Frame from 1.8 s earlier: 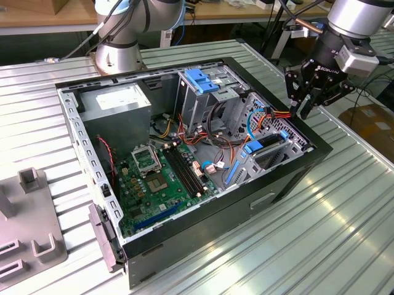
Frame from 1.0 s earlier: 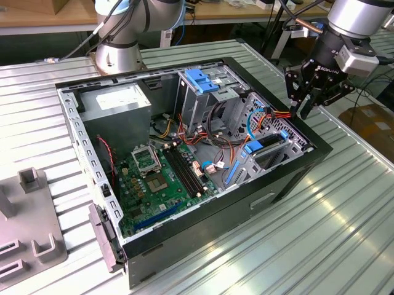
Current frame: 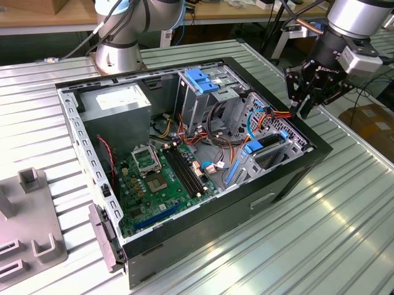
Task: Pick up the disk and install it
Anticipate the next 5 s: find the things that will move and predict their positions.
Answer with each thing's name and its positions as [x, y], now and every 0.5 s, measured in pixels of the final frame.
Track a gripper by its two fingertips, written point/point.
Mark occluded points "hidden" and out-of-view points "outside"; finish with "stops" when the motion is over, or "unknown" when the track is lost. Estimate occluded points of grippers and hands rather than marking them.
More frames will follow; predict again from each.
gripper: [293, 112]/[303, 113] [291, 110]/[301, 111] [290, 109]/[300, 110] [289, 110]/[299, 111] [290, 110]/[297, 111] [292, 110]/[295, 111] stops

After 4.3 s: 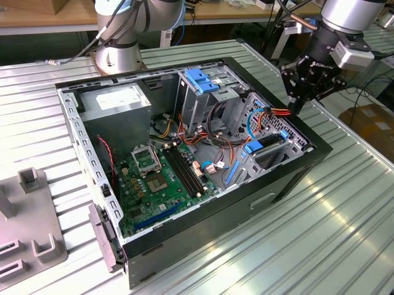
gripper: [292, 109]/[295, 109] [292, 109]/[295, 109] [290, 109]/[293, 110] [289, 110]/[292, 110] [289, 110]/[292, 111] [289, 110]/[292, 111] [287, 111]/[291, 112] [284, 112]/[287, 113] stops

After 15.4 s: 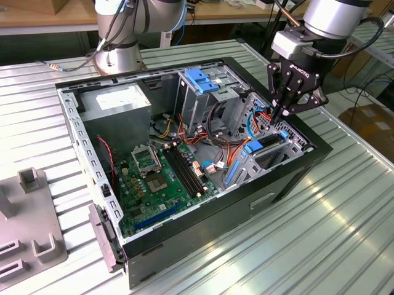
multicolored SATA power cable: [264, 117] [264, 117] [264, 118] [264, 119] [263, 121] [263, 122] [262, 123] [262, 124] stops
gripper: [277, 118]/[279, 120] [277, 118]/[279, 120] [277, 119]/[279, 122] [277, 123]/[279, 125] [276, 125]/[279, 127] [276, 126]/[279, 128] [276, 126]/[278, 129] [276, 128]/[278, 130] [275, 130]/[277, 133] stops

